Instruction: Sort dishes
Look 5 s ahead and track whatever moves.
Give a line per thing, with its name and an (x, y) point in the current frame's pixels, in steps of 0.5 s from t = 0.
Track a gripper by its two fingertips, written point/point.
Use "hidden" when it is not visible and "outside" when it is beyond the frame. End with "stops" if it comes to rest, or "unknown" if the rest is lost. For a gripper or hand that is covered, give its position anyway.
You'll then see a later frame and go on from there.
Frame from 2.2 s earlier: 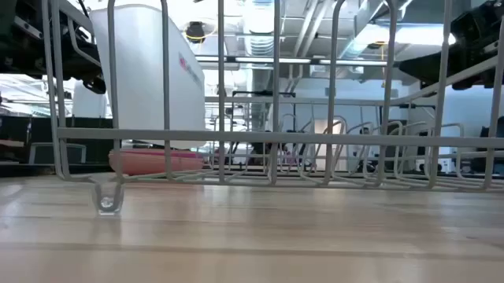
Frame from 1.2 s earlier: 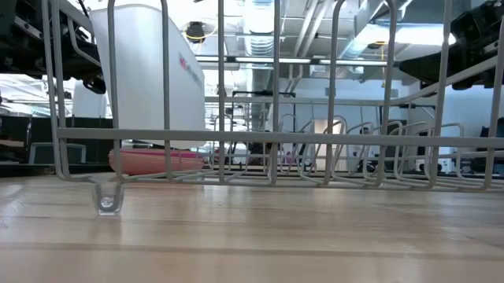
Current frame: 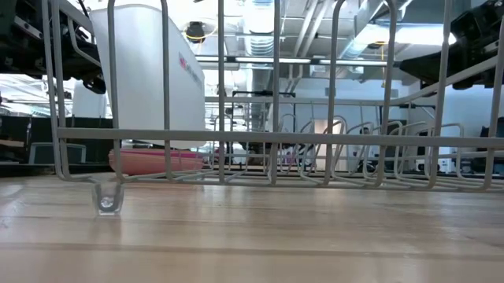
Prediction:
robot's left gripper: (122, 62)/(122, 62) (122, 62)/(122, 62) (122, 61)/(122, 61) (123, 61)/(123, 61) (128, 60)/(128, 60) (127, 55)/(127, 55) (131, 57)/(131, 57) (145, 41)/(145, 36) (152, 51)/(157, 48) (136, 71)/(146, 68) (136, 71)/(145, 68)
robot's right gripper: (403, 66)/(403, 66) (402, 45)/(402, 45) outside outside outside (256, 46)/(256, 47) (234, 53)/(234, 53) (237, 54)/(237, 54) (267, 37)/(267, 38) (276, 48)/(276, 49) (275, 47)/(275, 48)

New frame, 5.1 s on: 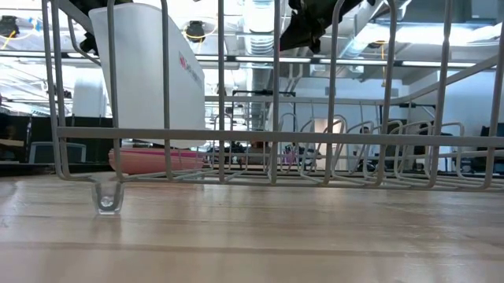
magenta plate: (156, 156) (156, 156) (156, 156) (156, 156) (156, 156) (156, 156) (156, 156) (167, 157) (173, 157) (181, 157) (192, 157)
light pink plate: (156, 160) (156, 160) (156, 160) (156, 160) (156, 160) (156, 160) (156, 160) (167, 160) (173, 160) (181, 160) (192, 160)
light pink plate: (156, 166) (156, 166) (156, 166) (156, 166) (156, 166) (156, 166) (156, 166) (167, 166) (173, 166) (181, 166) (192, 166)
robot's left gripper: (134, 72)/(144, 69) (128, 86)/(138, 85) (110, 100)/(123, 99) (116, 113)/(131, 116) (107, 116)/(123, 120) (119, 132)/(136, 135) (118, 149)/(136, 154) (129, 155)/(149, 158) (133, 156)/(150, 157) (144, 155)/(162, 155) (156, 152)/(172, 152)
robot's right gripper: (274, 47)/(274, 47) (274, 46)/(274, 46) (276, 48)/(276, 50) (275, 47)/(276, 50) (280, 52)/(281, 55) stops

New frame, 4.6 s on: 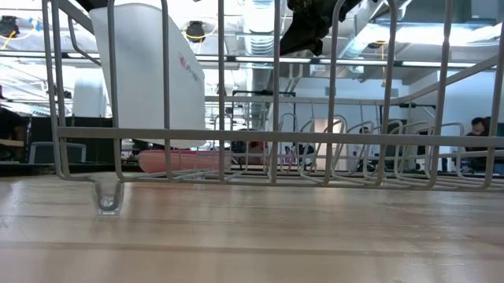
magenta plate: (184, 157) (194, 157) (198, 157) (207, 156) (212, 155) stops
light pink plate: (184, 160) (194, 160) (198, 160) (206, 160) (210, 160) (210, 160) (210, 160) (210, 160) (210, 160) (212, 160) (214, 160)
light pink plate: (184, 166) (194, 166) (198, 166) (205, 166) (209, 166) stops
robot's left gripper: (148, 154)/(166, 154) (153, 153)/(169, 153) (164, 150)/(180, 149) (184, 165)/(200, 163) (199, 149)/(213, 146) (194, 84)/(205, 79) (186, 70)/(195, 64) stops
robot's right gripper: (277, 48)/(278, 52) (280, 49)/(281, 53) (280, 45)/(281, 49) (280, 45)/(280, 49) (280, 59)/(282, 62) (249, 58)/(251, 62) (241, 99)/(250, 106) (242, 140)/(256, 145) (246, 147)/(258, 151) (250, 151)/(258, 153) (253, 153)/(257, 154)

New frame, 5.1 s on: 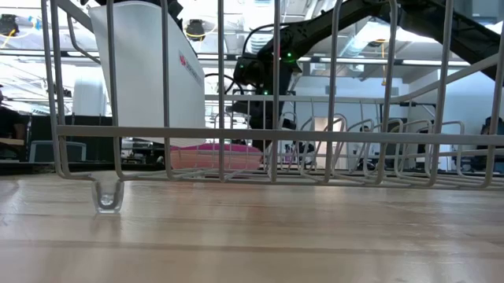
magenta plate: (216, 153) (216, 153) (217, 153) (217, 154) (224, 153) (229, 149) (233, 131) (244, 102) (254, 73) (253, 68) (235, 107)
light pink plate: (215, 160) (216, 160) (217, 160) (217, 160) (224, 160) (228, 159) (232, 145) (242, 117) (252, 88) (252, 86) (251, 141)
light pink plate: (213, 167) (215, 167) (216, 167) (216, 167) (223, 167) (227, 167) (226, 167) (225, 167) (224, 166) (220, 165) (209, 165)
robot's left gripper: (188, 67)/(196, 61) (187, 68)/(195, 63) (186, 69)/(195, 63) (186, 69)/(195, 64) (186, 69)/(194, 64) (185, 73)/(193, 69) (175, 96)/(184, 92) (173, 112)/(182, 105) (172, 161)/(182, 152) (175, 175)/(185, 168) (161, 178)/(171, 173)
robot's right gripper: (254, 153)/(257, 154) (253, 145)/(254, 145) (245, 150)/(262, 154) (250, 164)/(263, 165) (256, 158)/(257, 158) (252, 144)/(253, 144) (252, 130)/(253, 130) (265, 105)/(266, 106) (272, 82)/(273, 82) (268, 80)/(268, 80) (250, 107)/(250, 108)

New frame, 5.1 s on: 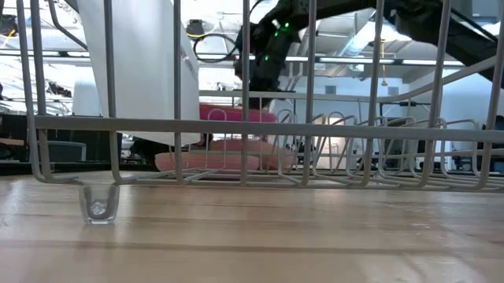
magenta plate: (231, 116) (229, 88) (260, 72) (263, 58) (265, 33) stops
light pink plate: (251, 154) (254, 155) (254, 155) (254, 155) (254, 155) (254, 155) (254, 155) (252, 155) (245, 153) (232, 148) (219, 145)
orange plate: hidden (233, 83) (262, 63) (266, 48) (267, 23) stops
robot's left gripper: (160, 178)/(170, 173) (161, 178)/(170, 173) (164, 155)/(173, 149) (192, 112)/(194, 109) (212, 123)/(201, 133) (227, 141)/(215, 155) (228, 144)/(220, 153) (222, 150)/(216, 156) (220, 152)/(219, 153) (212, 147)/(212, 147) (167, 146)/(166, 147)
robot's right gripper: (249, 116)/(250, 117) (253, 89)/(253, 89) (275, 79)/(276, 79) (279, 70)/(280, 70) (279, 52)/(280, 53) stops

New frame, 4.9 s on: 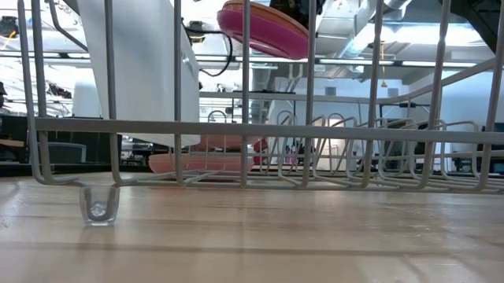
magenta plate: (264, 34) (262, 32) (255, 29) (242, 37) (224, 62) (215, 74) (212, 79) (207, 84) (203, 84) (198, 93) (193, 105)
light pink plate: (221, 144) (209, 151) (206, 155) stops
orange plate: (266, 24) (264, 22) (258, 22) (245, 31) (227, 55) (219, 65) (216, 68) (215, 69) (213, 72) (208, 81) (203, 100)
robot's left gripper: (175, 142)/(175, 142) (164, 150)/(162, 150) (167, 148)/(160, 150) (163, 108)/(153, 112) (168, 51)/(168, 47) (170, 68)/(175, 57) (176, 72)/(183, 58) (176, 76)/(182, 69) (173, 81)/(177, 76) (172, 82)/(175, 78) (159, 97)/(161, 95)
robot's right gripper: (276, 51)/(276, 52) (275, 51)/(275, 51) (268, 49)/(269, 50) (261, 51)/(261, 52) (246, 78)/(246, 79) (239, 78)/(239, 78) (237, 77)/(237, 78) (235, 75)/(235, 76) (233, 73)/(234, 75) (235, 83)/(237, 85) (229, 98)/(232, 101)

